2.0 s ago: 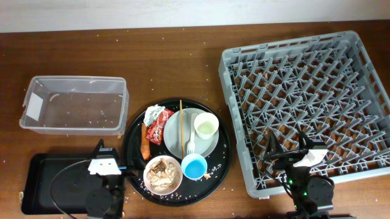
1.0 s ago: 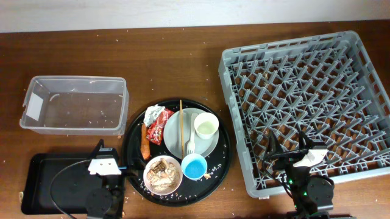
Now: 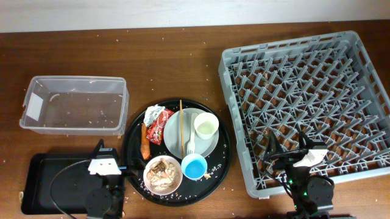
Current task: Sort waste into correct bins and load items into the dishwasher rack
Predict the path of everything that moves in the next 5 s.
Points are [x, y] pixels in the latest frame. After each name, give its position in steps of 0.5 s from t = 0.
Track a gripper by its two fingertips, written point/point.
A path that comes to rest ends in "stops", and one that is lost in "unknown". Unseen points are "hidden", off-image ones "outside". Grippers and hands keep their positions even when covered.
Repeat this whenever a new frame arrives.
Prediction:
white cup: [206, 125] [206, 125] [206, 125] [206, 125] [206, 125] [206, 125] [206, 125] [206, 125] [206, 122] [184, 92] [202, 104]
robot's left gripper: [103, 140]/[135, 138] [103, 140]/[135, 138] [103, 140]/[135, 138] [103, 140]/[135, 138] [103, 140]/[135, 138] [103, 140]/[135, 138] [110, 136]/[145, 146] [169, 117]/[193, 122] [197, 117]/[198, 117] [171, 88]/[171, 88] [192, 97]/[192, 97]
robot's right gripper: [272, 132]/[300, 132] [272, 132]/[300, 132] [272, 132]/[300, 132] [272, 132]/[300, 132] [272, 132]/[300, 132] [272, 132]/[300, 132] [280, 141]/[310, 136] [269, 120]/[301, 129] [269, 119]/[301, 128] [243, 116]/[263, 109] [211, 123]/[222, 103]

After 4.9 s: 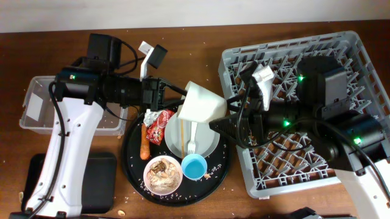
white cup: [202, 104] [201, 105] [260, 103] [307, 141] [316, 149] [316, 149] [316, 149] [316, 149] [316, 149] hidden [316, 149]
blue cup: [194, 167] [194, 167] [194, 167] [194, 167] [194, 167] [204, 118] [207, 110] [334, 105] [346, 143] stops
robot's left gripper: [192, 97]/[192, 97] [193, 98]/[193, 98] [194, 89]/[196, 100] [169, 103]/[189, 109] [169, 152]/[186, 155] [190, 137]/[190, 137] [202, 107]/[202, 107] [198, 100]/[205, 109] [191, 101]/[204, 109] [119, 127]/[145, 122] [92, 139]/[129, 129]
robot's right gripper: [211, 125]/[224, 105] [210, 123]/[217, 104] [266, 119]/[278, 115] [323, 132]/[342, 149] [302, 124]/[324, 134] [283, 127]/[306, 133] [212, 128]/[220, 108] [329, 115]/[344, 126] [347, 120]/[366, 140] [220, 123]/[240, 119] [192, 134]/[199, 134]

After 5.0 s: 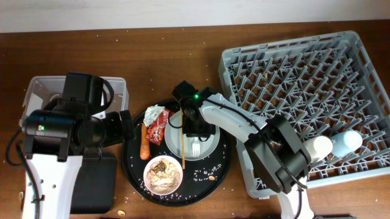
white plastic fork: [196, 135] [196, 135] [198, 137] hidden hidden [244, 114] [244, 114] [244, 114] [246, 115] stops
wooden chopstick: [182, 134] [182, 134] [182, 134] [182, 134] [182, 134] [182, 134] [228, 86] hidden hidden hidden hidden
robot's right gripper: [192, 134]/[199, 134] [199, 120]/[202, 120] [196, 147]/[205, 146] [200, 145]/[200, 145] [249, 108]/[249, 108] [178, 136]/[191, 133] [218, 101]/[218, 101] [227, 106]/[243, 103] [214, 150]/[222, 152] [225, 122]/[225, 122] [323, 67]/[323, 67]

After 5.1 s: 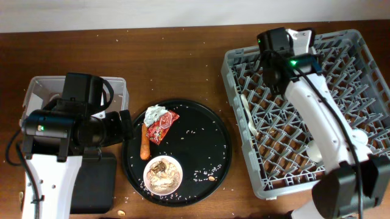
white cup: [322, 149] [322, 149] [322, 149] [308, 158] [304, 161] [307, 161] hidden hidden hidden hidden hidden
blue cup: [352, 141] [352, 141] hidden [334, 160] [335, 160] [338, 159] hidden hidden hidden hidden hidden
crumpled white napkin: [155, 114] [155, 114] [155, 114] [149, 115] [147, 115] [147, 115] [147, 115] [134, 115] [89, 107] [86, 116] [85, 116]
red wrapper: [162, 127] [162, 127] [162, 127] [159, 127] [158, 127] [158, 127] [158, 127] [161, 129] [163, 132] [162, 132] [152, 129]
carrot: [144, 142] [144, 142] [144, 142] [141, 143] [140, 143] [140, 143] [140, 143] [140, 143] [140, 143] [139, 145] [139, 149]
grey dishwasher rack: [314, 111] [314, 111] [314, 111] [309, 119] [309, 122] stops
round black tray: [176, 152] [176, 152] [176, 152] [170, 152] stops
robot's left gripper: [92, 139]/[129, 128] [92, 139]/[129, 128] [92, 139]/[129, 128] [92, 139]/[129, 128] [92, 139]/[129, 128] [93, 138]/[130, 127] [132, 111]/[156, 107] [152, 114]/[152, 114] [124, 92]/[148, 88] [165, 131]/[169, 131] [141, 99]/[141, 99]
robot's right gripper: [317, 66]/[317, 66] [315, 51]/[315, 51] [275, 95]/[293, 90] [226, 135]/[234, 136] [221, 139]/[225, 138] [224, 157]/[230, 156] [285, 129]/[326, 118] stops

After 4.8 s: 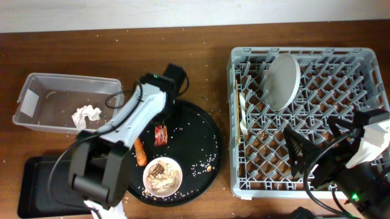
crumpled white napkin: [86, 116] [82, 116] [79, 117] [76, 117] [76, 117] [76, 117] hidden hidden [76, 117] stops
red wrapper: [161, 131] [138, 125] [116, 120] [93, 114] [93, 114] [93, 114] hidden hidden [93, 114] stops
carrot: [139, 149] [138, 148] [138, 147] [137, 147] [82, 167] [44, 195] [44, 195] [44, 195] hidden hidden [44, 195]
pale pink bowl: [163, 177] [163, 177] [163, 177] [163, 178] [163, 178] [163, 178] [142, 167] [121, 157] [97, 160] stops
rice and food scraps: [163, 178] [163, 178] [163, 178] [163, 178] [163, 178] [163, 178] [142, 169] [120, 159] [92, 169] [90, 177] [88, 185]
robot's left gripper: [166, 124]/[166, 124] [84, 100]/[104, 92] [131, 150]/[146, 145] [136, 155]/[141, 154] [84, 178]/[92, 168] [125, 153]/[146, 148] [175, 185]/[184, 188] [150, 156]/[150, 156] [90, 153]/[90, 153] [88, 148]/[88, 148] [99, 150]/[99, 150]

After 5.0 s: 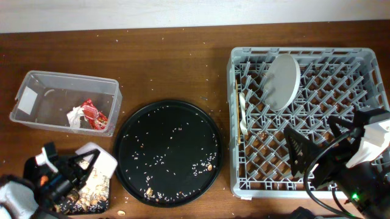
pale pink bowl: [97, 160] [229, 69] [256, 105] [250, 109] stops
robot's left gripper: [99, 150]/[99, 150] [237, 78]/[237, 78] [262, 96]/[271, 101] [161, 113]/[187, 106] [64, 141]/[105, 133] [64, 141]/[105, 134] [66, 138]/[108, 134] [103, 133]/[139, 137] [112, 137]/[145, 142] stops
robot's right gripper: [286, 128]/[327, 118] [286, 128]/[327, 118] [286, 128]/[327, 118] [286, 128]/[327, 118] [285, 128]/[326, 120] [289, 124]/[318, 130] [283, 128]/[311, 134] stops

